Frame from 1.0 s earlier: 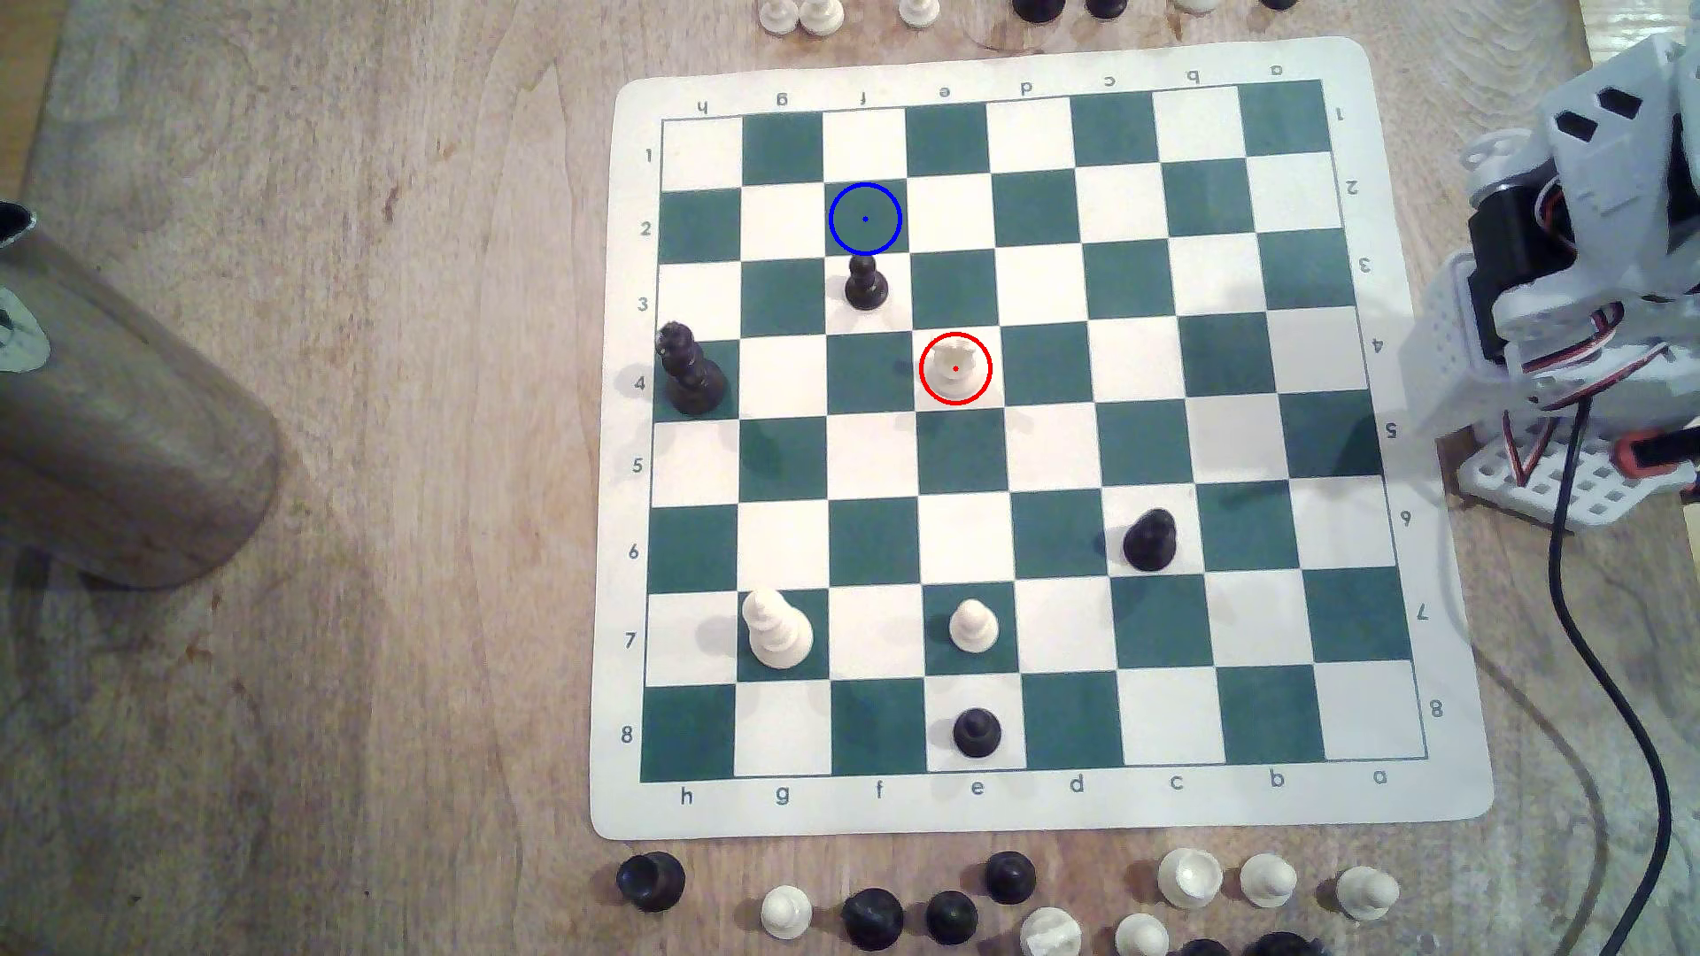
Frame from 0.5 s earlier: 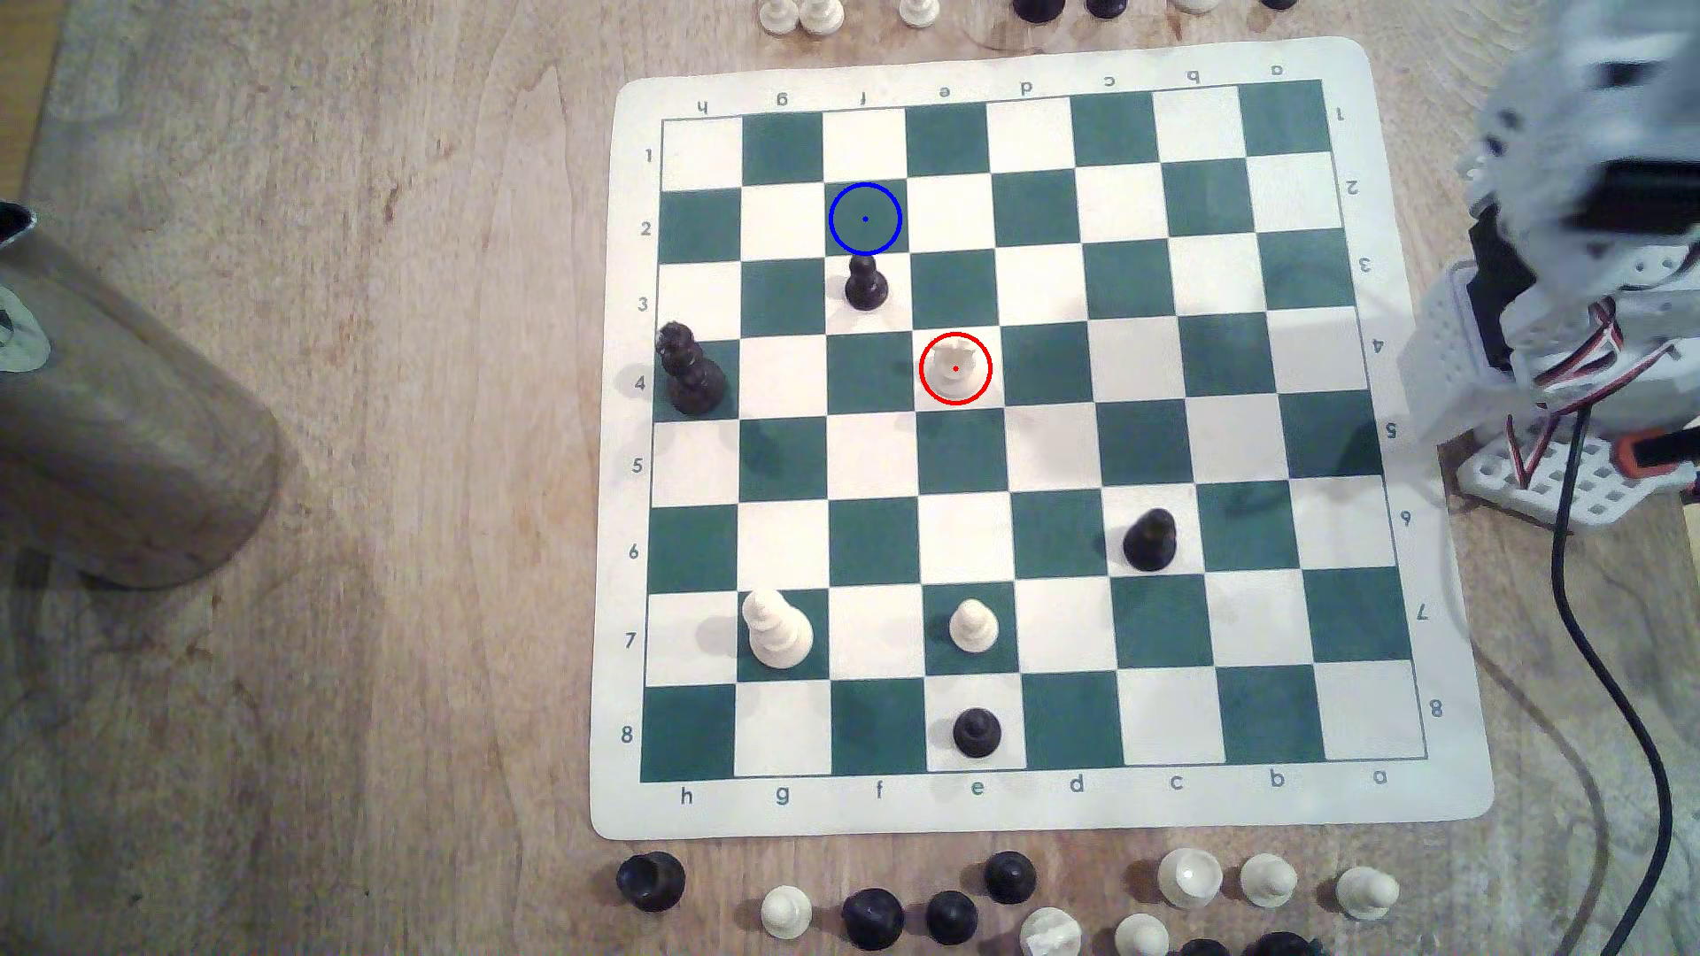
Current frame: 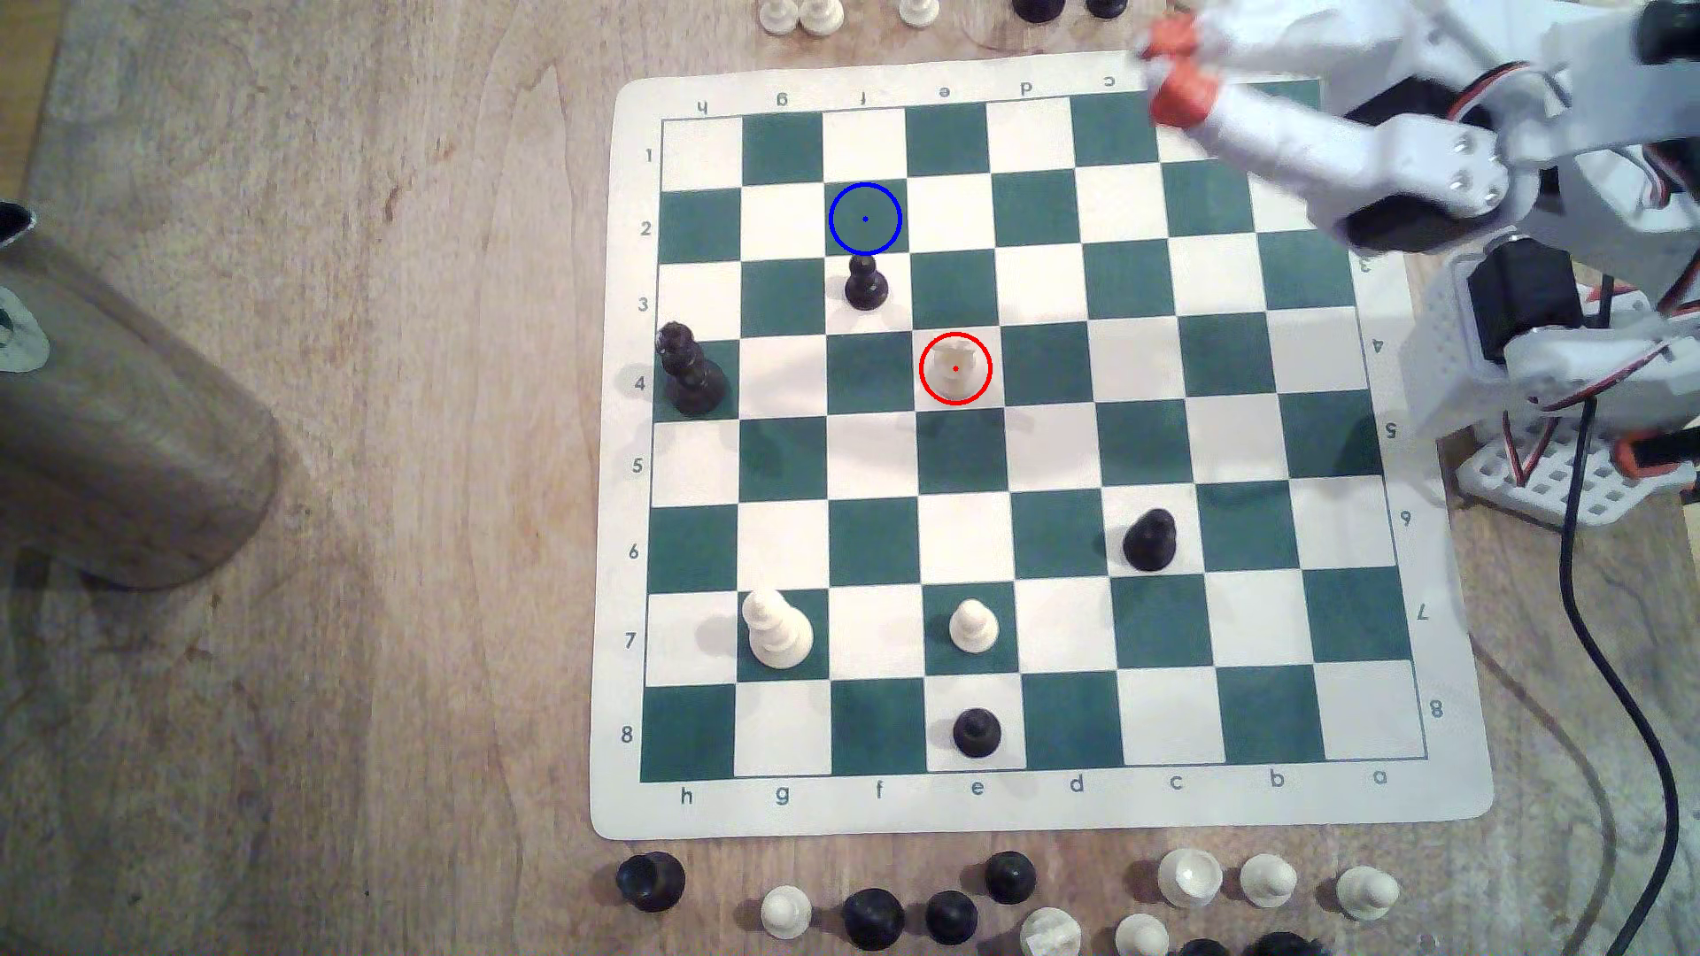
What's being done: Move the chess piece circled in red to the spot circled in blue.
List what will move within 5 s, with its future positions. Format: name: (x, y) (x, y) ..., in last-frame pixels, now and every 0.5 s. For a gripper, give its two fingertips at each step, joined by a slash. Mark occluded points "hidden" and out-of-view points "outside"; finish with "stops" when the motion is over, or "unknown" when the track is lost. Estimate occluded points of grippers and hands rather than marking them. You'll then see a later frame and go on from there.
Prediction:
white chess rook: (954, 366) (954, 366) (954, 366) (954, 366) (954, 366) (954, 366) (954, 366) (952, 353) (946, 316) (916, 198) (873, 181)
gripper: (1114, 82)/(1114, 82) (1094, 283)/(1099, 305) (1021, 320)/(1028, 357) (981, 323)/(988, 367) (952, 331)/(960, 373) (934, 345)/(940, 387) (929, 344)/(933, 379) (931, 349)/(932, 356) (936, 317)/(936, 324) (898, 192)/(897, 199) (851, 182)/(849, 188)

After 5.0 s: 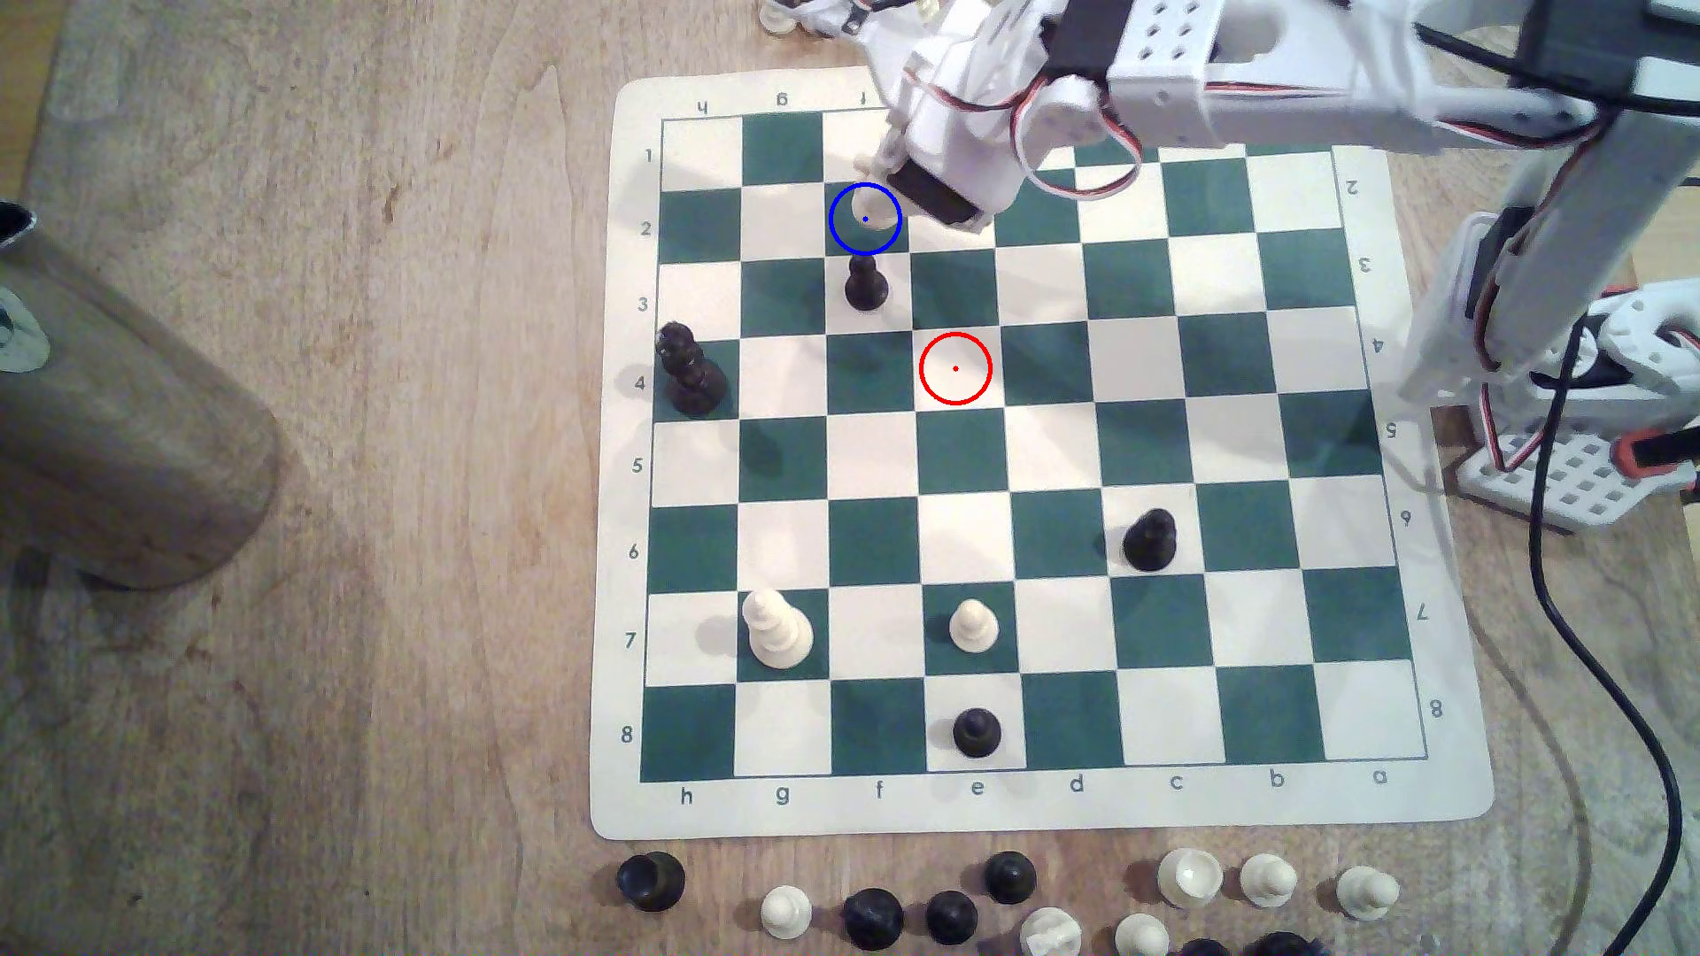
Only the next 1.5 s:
gripper: (853, 182)/(852, 188) (831, 177)/(829, 183) (839, 189)/(836, 198) (849, 173)/(830, 228)

